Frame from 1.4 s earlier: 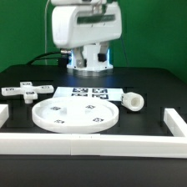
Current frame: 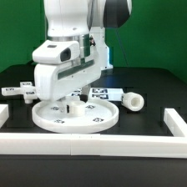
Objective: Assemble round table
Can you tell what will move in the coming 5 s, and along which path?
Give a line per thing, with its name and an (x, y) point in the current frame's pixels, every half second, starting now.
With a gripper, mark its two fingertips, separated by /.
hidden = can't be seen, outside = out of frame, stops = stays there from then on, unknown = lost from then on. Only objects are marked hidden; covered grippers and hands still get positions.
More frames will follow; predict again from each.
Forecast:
white round tabletop: (75, 115) (77, 116) (80, 116) (84, 118) (97, 122) (114, 125) (118, 125) (122, 125) (124, 125) stops
gripper: (66, 112)/(82, 103) (66, 116)/(81, 106) (69, 114)/(79, 108) (76, 117)/(85, 111) (91, 122)/(100, 116) (106, 126)/(114, 119) (117, 127)/(125, 119) (117, 127)/(125, 119) (110, 104)/(126, 96) (120, 76)/(139, 73) (124, 76)/(143, 73)

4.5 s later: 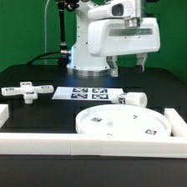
white cylindrical table leg: (130, 100) (130, 100) (130, 100) (130, 100) (130, 100) (130, 100) (130, 100) (130, 100) (130, 95) (129, 78) (130, 75)
gripper: (120, 76)/(139, 73) (124, 76)/(143, 73) (124, 83)/(146, 80) (128, 85)/(150, 84) (126, 86)/(148, 84) (127, 93)/(149, 91) (127, 101)/(148, 98) (131, 103)/(145, 101) (131, 102)/(144, 99) (128, 76)/(142, 73) (129, 79)/(144, 77)

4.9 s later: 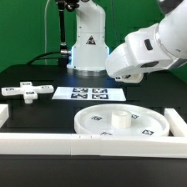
white cylindrical table leg: (129, 76) (133, 74) (134, 75) (133, 78) (131, 78) (131, 81) (131, 86) (130, 88) (129, 91) (127, 94) (127, 97)
gripper: (128, 77)/(142, 75) (130, 71)/(146, 68) (130, 72)/(147, 70) (128, 66)/(147, 64) (125, 65)/(144, 64) (124, 68)/(143, 67) (124, 74)/(142, 73) (125, 78)/(144, 77) (121, 77)/(140, 77) (120, 81)/(139, 80) (120, 85)/(139, 84)

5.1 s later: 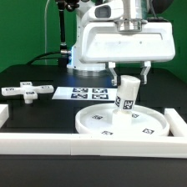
white cylindrical table leg: (127, 97) (127, 97) (127, 97) (127, 97) (127, 97) (127, 97) (127, 98) (126, 98) (125, 98) (123, 99) (122, 99)
gripper: (120, 85)/(139, 84) (116, 85)/(142, 84) (111, 79)/(141, 78) (111, 79)/(141, 77) (112, 81)/(141, 78) (114, 85)/(141, 81) (115, 88)/(140, 83) (119, 88)/(135, 85) (116, 88)/(135, 86) (112, 88)/(133, 88) (113, 87)/(130, 88)

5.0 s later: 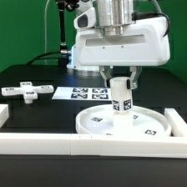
gripper: (113, 87)/(130, 88) (114, 87)/(126, 89) (123, 86)/(127, 89) (121, 85)/(135, 90) (115, 87)/(142, 87) (114, 87)/(146, 85) (116, 88)/(145, 83) (120, 91)/(138, 83) (124, 92)/(129, 83) (131, 96)/(123, 87) (133, 97)/(116, 88)

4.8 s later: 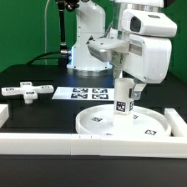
gripper: (133, 97)/(118, 87) (129, 95)/(118, 89) (127, 95)/(120, 89) (123, 95)/(123, 89) (120, 94)/(127, 90) (115, 93)/(133, 91) (116, 92)/(136, 92) (114, 92)/(133, 94) (118, 91)/(133, 95) (121, 91)/(130, 96) (127, 91)/(127, 97)

